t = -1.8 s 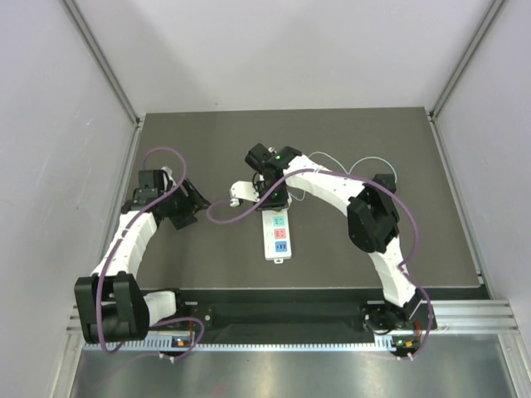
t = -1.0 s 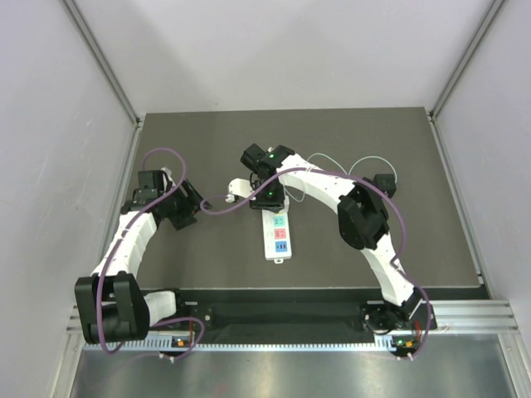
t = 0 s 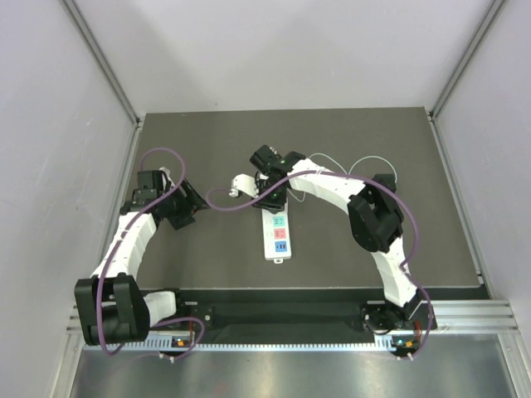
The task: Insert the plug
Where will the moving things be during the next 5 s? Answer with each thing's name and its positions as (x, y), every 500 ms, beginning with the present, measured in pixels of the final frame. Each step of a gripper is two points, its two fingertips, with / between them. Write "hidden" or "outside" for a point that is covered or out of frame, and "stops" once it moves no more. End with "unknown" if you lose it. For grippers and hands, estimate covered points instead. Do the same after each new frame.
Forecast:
white power strip: (275, 218) (275, 212) (275, 194) stops
black cube plug adapter: (384, 185) (384, 185) (384, 185) hidden (384, 185) (381, 191) (378, 199) (346, 221) (305, 214) (290, 210) (285, 212)
robot's left gripper: (194, 219)/(209, 206) (195, 218)/(210, 205) (196, 218)/(211, 205) (198, 215)/(213, 203) (201, 215)/(217, 204) (202, 215)/(217, 204) (211, 215)/(226, 206) (235, 220)/(254, 216) (254, 223)/(274, 225) (269, 220)/(290, 225) (271, 219)/(291, 225)
robot's right gripper: (274, 211)/(274, 204) (274, 205)/(275, 198) (273, 186)/(275, 172) (292, 160)/(313, 142) (370, 173)/(397, 172) (378, 185)/(401, 184) (374, 196)/(390, 199) (345, 220)/(357, 227) (309, 214)/(316, 222) (293, 210)/(298, 220) (286, 212)/(290, 221)

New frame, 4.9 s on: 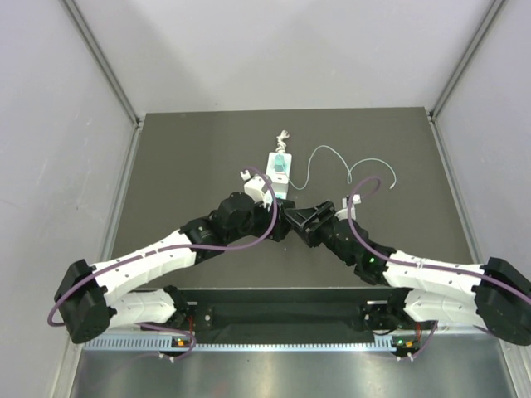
black cube plug adapter: (285, 212) (285, 211) (287, 208) (294, 212) (305, 221) (309, 233) (311, 238) (313, 239) (312, 217) (298, 199) (279, 198)
robot's left gripper: (271, 219)/(292, 225) (271, 220)/(284, 224) (274, 218)/(286, 223) (282, 223)/(293, 227) (295, 231)/(303, 235) (297, 238)/(300, 243) (302, 243)/(303, 248) (303, 245)/(303, 249) (269, 202)/(277, 204) (214, 204)/(234, 199) (197, 202)/(219, 196)
robot's right gripper: (286, 212)/(291, 221) (286, 211)/(291, 220) (289, 210)/(295, 218) (295, 212)/(307, 217) (311, 216)/(329, 204) (316, 208)/(331, 194) (313, 238)/(314, 224) (313, 240)/(311, 233) (310, 218)/(314, 214) (294, 193)/(309, 197) (272, 196)/(289, 197)

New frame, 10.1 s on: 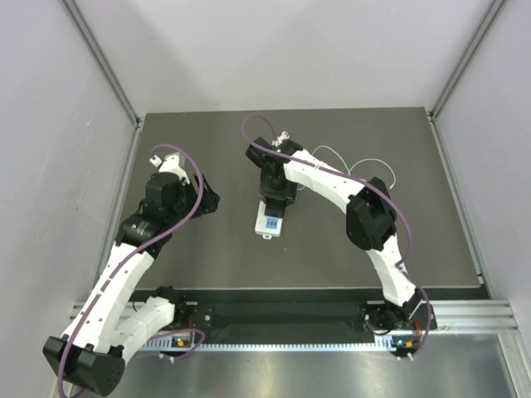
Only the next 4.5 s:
white power strip: (273, 195) (272, 196) (270, 197) (268, 197) (266, 197) (261, 197) stops
black cube plug adapter: (275, 206) (273, 205) (270, 205) (265, 207) hidden hidden hidden hidden hidden (261, 211)
teal plug with cable: hidden hidden hidden (277, 167) (276, 167) (272, 166) (271, 166) (269, 165) stops
robot's left gripper: (197, 202)/(218, 197) (197, 202)/(219, 197) (198, 203)/(219, 197) (200, 203)/(221, 198) (200, 203)/(221, 198) (198, 205)/(219, 200) (166, 176)/(189, 163) (169, 169)/(192, 156) (178, 175)/(200, 166) (196, 191)/(218, 187)
robot's right gripper: (269, 203)/(285, 205) (267, 204)/(283, 205) (264, 202)/(280, 203) (261, 204)/(277, 205) (258, 204)/(274, 206) (254, 203)/(269, 206) (251, 207)/(267, 210) (253, 206)/(269, 209) (252, 220)/(279, 220) (286, 205)/(316, 204)

